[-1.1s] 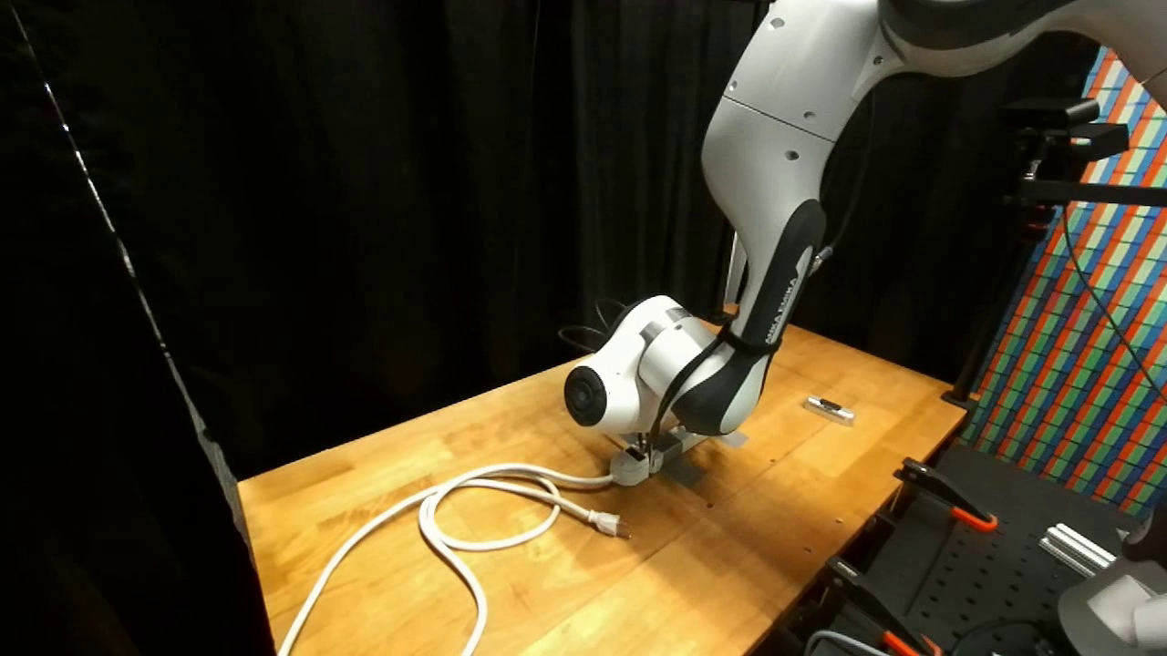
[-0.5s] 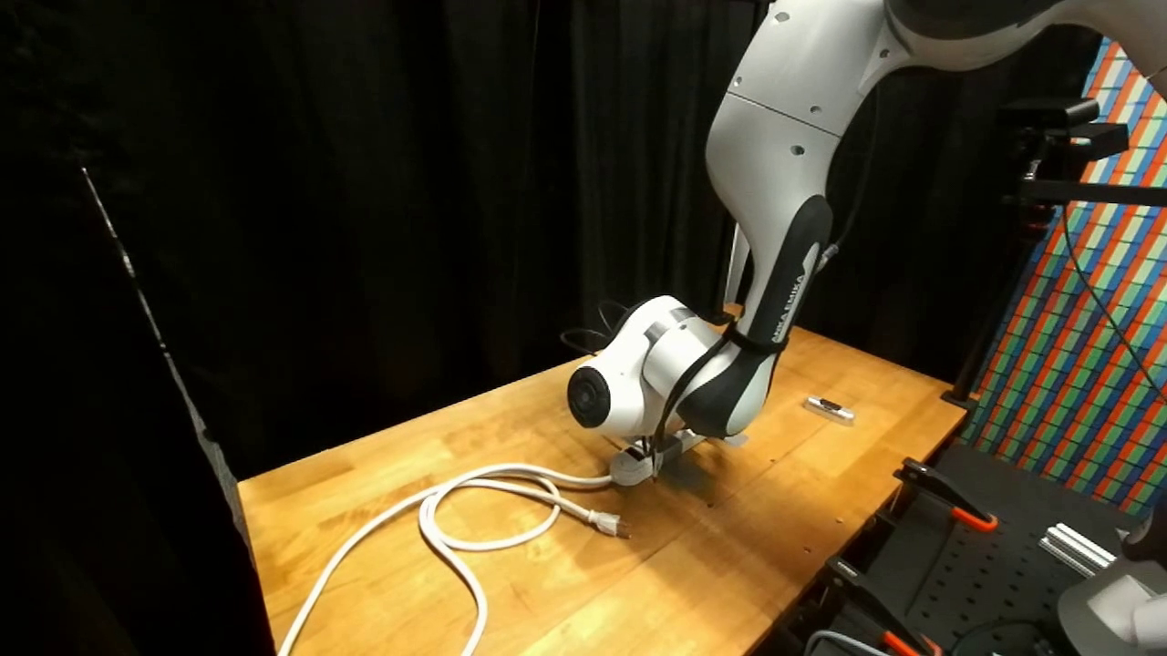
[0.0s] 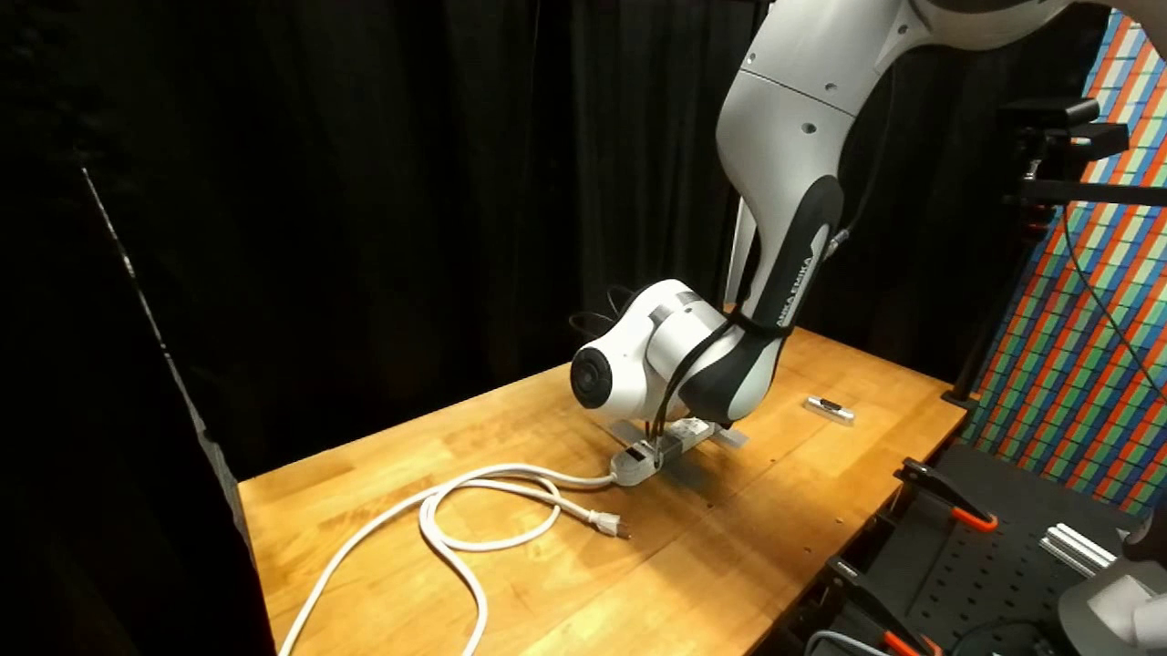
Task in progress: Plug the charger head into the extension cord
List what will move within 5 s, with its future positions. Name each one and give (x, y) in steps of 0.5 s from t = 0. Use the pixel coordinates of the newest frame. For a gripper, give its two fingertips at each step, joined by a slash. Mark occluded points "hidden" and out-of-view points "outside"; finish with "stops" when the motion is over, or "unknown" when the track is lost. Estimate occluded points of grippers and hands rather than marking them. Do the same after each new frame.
white charger head: (649, 434) (649, 418) (647, 416) (644, 422) (637, 449) stops
gripper: (710, 390)/(731, 405) (708, 378)/(730, 391) (698, 370)/(721, 381) (693, 384)/(716, 393) (688, 400)/(712, 410) stops

